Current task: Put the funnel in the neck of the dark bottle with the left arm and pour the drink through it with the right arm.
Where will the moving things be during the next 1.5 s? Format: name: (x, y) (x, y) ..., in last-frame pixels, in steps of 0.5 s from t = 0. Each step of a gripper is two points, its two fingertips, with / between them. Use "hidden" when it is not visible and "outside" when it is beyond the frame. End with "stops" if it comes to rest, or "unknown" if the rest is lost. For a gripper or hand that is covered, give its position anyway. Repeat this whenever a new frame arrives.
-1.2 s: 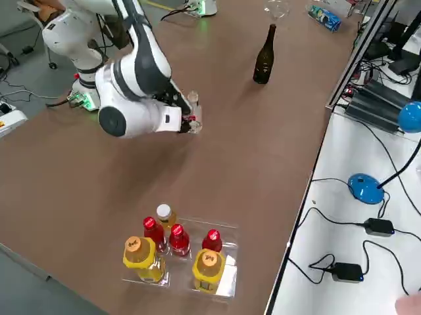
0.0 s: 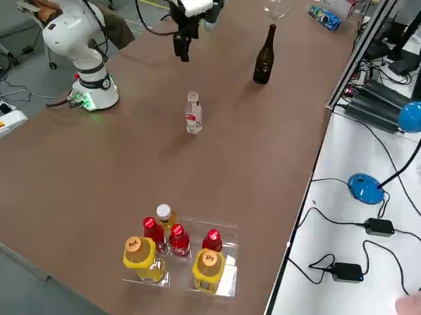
robot gripper: (185, 61)/(196, 39) (179, 51)/(197, 33) (177, 48)/(197, 31) (175, 46)/(196, 31)

